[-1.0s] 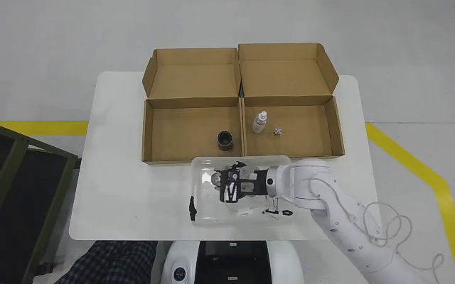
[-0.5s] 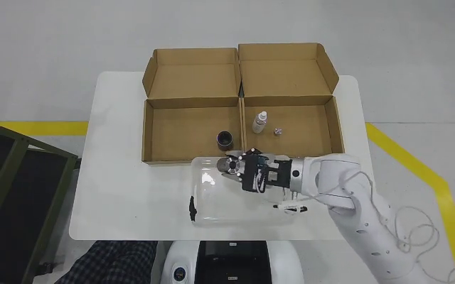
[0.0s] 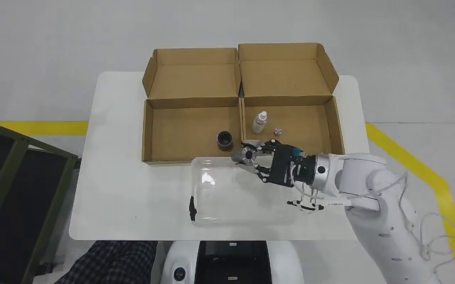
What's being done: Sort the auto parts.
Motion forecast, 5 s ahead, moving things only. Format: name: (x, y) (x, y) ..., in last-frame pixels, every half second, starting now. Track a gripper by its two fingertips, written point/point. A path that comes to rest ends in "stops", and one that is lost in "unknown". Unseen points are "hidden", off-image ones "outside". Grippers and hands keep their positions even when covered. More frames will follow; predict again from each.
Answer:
silver metal cylindrical part: (244, 155) (247, 152) (243, 148) (225, 136) (221, 124) (222, 121) (222, 121) (221, 121) (221, 121) (221, 121) hidden
robot's right gripper: (236, 163)/(240, 146) (239, 161)/(244, 143) (236, 157)/(241, 139) (218, 143)/(223, 128) (211, 129)/(217, 116) (214, 120)/(219, 109) (215, 121)/(221, 111) (215, 122)/(221, 112) (213, 126)/(222, 112) (204, 122)/(213, 105) (206, 132)/(216, 107)

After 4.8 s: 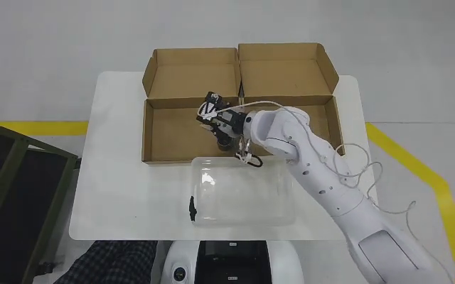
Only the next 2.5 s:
robot's right gripper: (201, 127)/(211, 106) (223, 148)/(244, 104) (267, 151)/(298, 109) (304, 156)/(342, 122) (326, 168)/(368, 139) (330, 172)/(371, 144)

